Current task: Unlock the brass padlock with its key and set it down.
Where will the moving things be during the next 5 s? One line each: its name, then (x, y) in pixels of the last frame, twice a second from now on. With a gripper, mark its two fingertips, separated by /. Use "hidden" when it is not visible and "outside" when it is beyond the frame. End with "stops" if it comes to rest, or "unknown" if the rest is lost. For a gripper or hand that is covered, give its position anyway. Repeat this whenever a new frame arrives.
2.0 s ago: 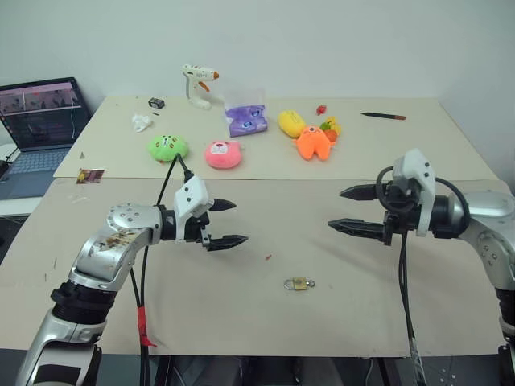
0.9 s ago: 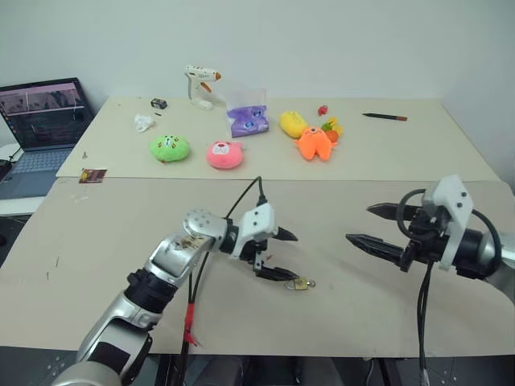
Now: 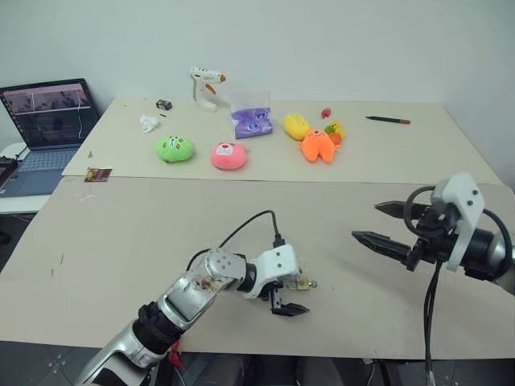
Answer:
brass padlock: (297, 284) (299, 284) (275, 264) (232, 260) (214, 260) (219, 265) (222, 269) (222, 267) (222, 266) (227, 274) (226, 271)
small silver key: (311, 284) (312, 284) (289, 264) (246, 260) (228, 258) (233, 261) (237, 265) (237, 264) (238, 263) (244, 273) (243, 268)
left gripper: (303, 273)/(310, 310) (307, 281)/(310, 289) (284, 260)/(286, 271) (243, 257)/(242, 267) (224, 259)/(223, 262) (229, 265)/(226, 265) (233, 269)/(230, 268) (235, 269)/(231, 266) (235, 268)/(232, 265) (240, 277)/(237, 273) (239, 273)/(235, 269)
right gripper: (374, 207)/(351, 233) (377, 203)/(352, 229) (344, 201)/(326, 230) (297, 222)/(289, 258) (266, 243)/(270, 288) (260, 229)/(260, 275) (245, 234)/(244, 281) (237, 256)/(236, 267) (237, 261)/(237, 265) (246, 273)/(246, 277) (248, 267)/(246, 273)

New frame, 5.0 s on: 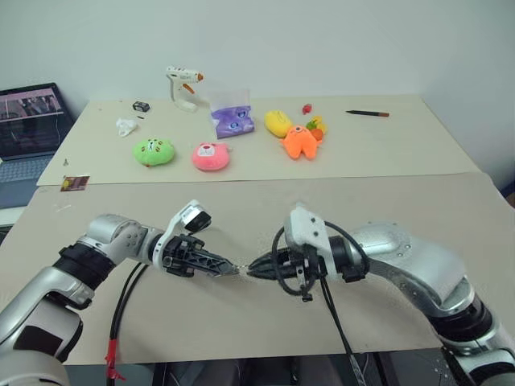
brass padlock: (226, 271) (226, 267) (227, 266) (226, 264) (225, 262) (229, 257) (234, 251) (232, 248) (229, 246) (231, 236) (240, 240)
small silver key: (243, 268) (243, 263) (244, 262) (243, 260) (241, 259) (245, 255) (250, 248) (248, 244) (246, 241) (247, 232) (256, 239)
left gripper: (239, 273)/(235, 269) (240, 269)/(236, 265) (241, 267)/(237, 263) (241, 266)/(237, 262) (239, 265)/(235, 261) (225, 254)/(221, 252) (217, 242)/(213, 241) (223, 245)/(219, 243) (229, 248)/(225, 246) (231, 248)/(227, 246) (229, 243)/(226, 242)
right gripper: (248, 267)/(246, 273) (254, 253)/(253, 278) (240, 257)/(238, 282) (229, 253)/(228, 279) (227, 257)/(226, 270) (231, 254)/(231, 262) (238, 247)/(238, 255) (237, 243)/(236, 252) (236, 239)/(235, 249) (234, 232)/(233, 240) (243, 237)/(243, 244)

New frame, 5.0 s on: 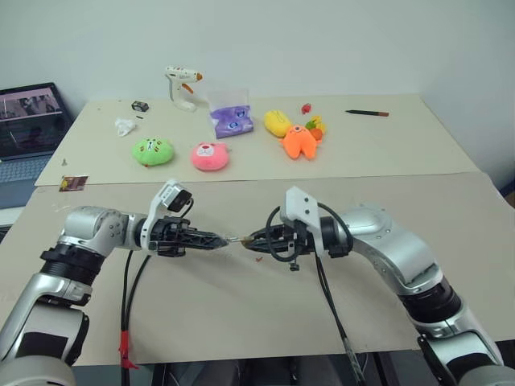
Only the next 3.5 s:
brass padlock: (240, 240) (276, 231) (265, 218) (258, 237) (275, 248) (286, 250) stops
small silver key: (256, 239) (291, 232) (279, 219) (273, 237) (289, 248) (300, 254) stops
left gripper: (229, 243)/(226, 242) (211, 241)/(212, 257) (207, 235)/(202, 275) (215, 232)/(211, 272) (230, 234)/(224, 274) (235, 231)/(232, 269) (227, 214)/(232, 249) (223, 211)/(230, 246)
right gripper: (243, 237)/(243, 244) (279, 229)/(279, 236) (268, 213)/(269, 220) (260, 228)/(263, 238) (285, 229)/(288, 248) (334, 220)/(333, 241) (362, 213)/(355, 238) (339, 228)/(347, 261)

